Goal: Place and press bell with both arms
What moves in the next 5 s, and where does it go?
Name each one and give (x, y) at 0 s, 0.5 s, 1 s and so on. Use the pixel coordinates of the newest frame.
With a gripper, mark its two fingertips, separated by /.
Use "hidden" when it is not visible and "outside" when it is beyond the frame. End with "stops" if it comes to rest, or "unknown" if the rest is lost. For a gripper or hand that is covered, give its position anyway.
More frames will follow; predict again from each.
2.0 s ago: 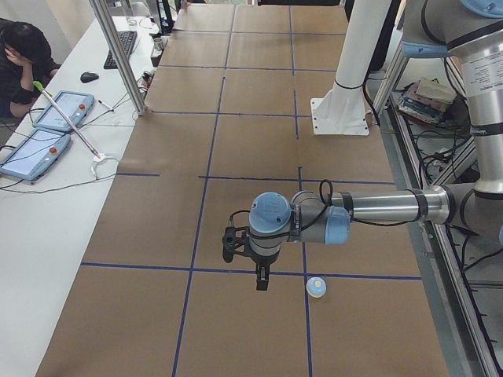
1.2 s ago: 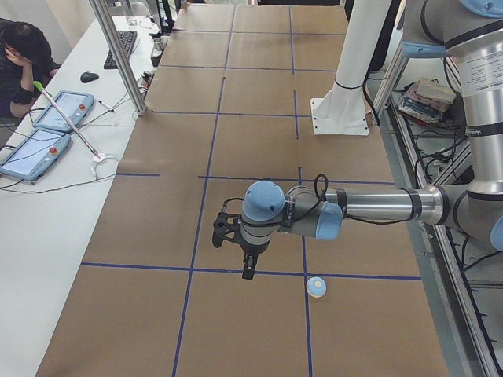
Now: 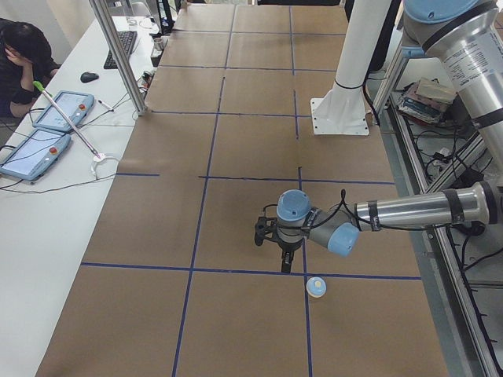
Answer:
light blue bell: (316, 287) (316, 287) (316, 287) (316, 287) (316, 288) (306, 274) (289, 251) (264, 210) (242, 170) (231, 140) (223, 116)
robot's left gripper: (286, 269)/(290, 245) (308, 291)/(311, 266) (314, 296)/(319, 272) (315, 298)/(321, 274) (315, 300)/(320, 278) (312, 291)/(316, 275) (289, 261)/(295, 245) (263, 222)/(268, 208) (238, 174)/(242, 162) (228, 139)/(230, 129) (225, 122)/(225, 113)

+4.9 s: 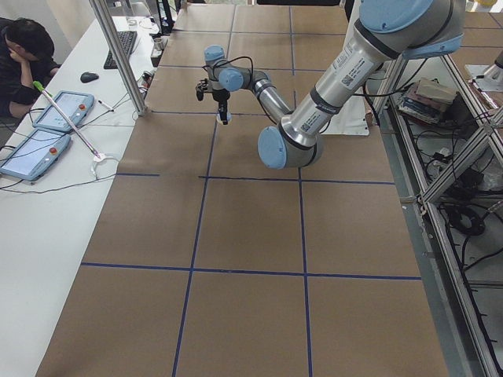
robot's left gripper: (226, 125)/(226, 116) (223, 116)/(223, 108) (224, 115)/(224, 108) (225, 116)/(225, 106) (219, 110)/(218, 99) (209, 124)/(211, 111) (199, 171)/(207, 154) (203, 223)/(213, 201) (217, 257)/(224, 231) (229, 271)/(233, 244) (234, 274)/(238, 246)
robot's right gripper: (259, 2)/outside (259, 2)/outside (259, 2)/outside (259, 2)/outside (259, 2)/outside (259, 2)/outside (259, 2)/outside (259, 2)/outside (259, 2)/outside (255, 5)/outside (241, 26)/(240, 20)

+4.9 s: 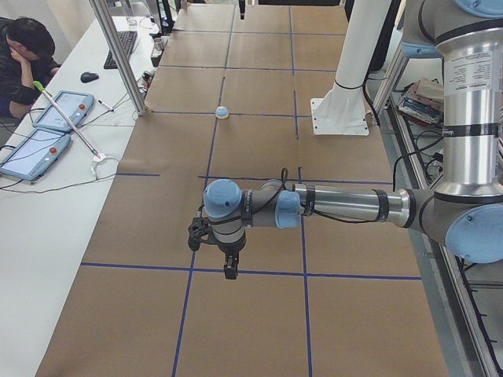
robot's left gripper: (234, 274)/(237, 246) (234, 273)/(238, 245) (235, 271)/(238, 243) (235, 270)/(238, 242) (238, 269)/(241, 241) (239, 269)/(241, 241) (239, 269)/(242, 241) (239, 269)/(242, 241) (239, 270)/(242, 242) (240, 272)/(243, 244) (249, 274)/(250, 246)
robot's right gripper: (244, 19)/(243, 13) (237, 55)/(238, 47) (227, 89)/(230, 79) (222, 106)/(223, 101) (221, 105)/(221, 105) (222, 107)/(222, 107) (224, 109)/(224, 109) (222, 106)/(222, 106) (212, 95)/(213, 92) (210, 64)/(211, 56) (223, 31)/(220, 23)

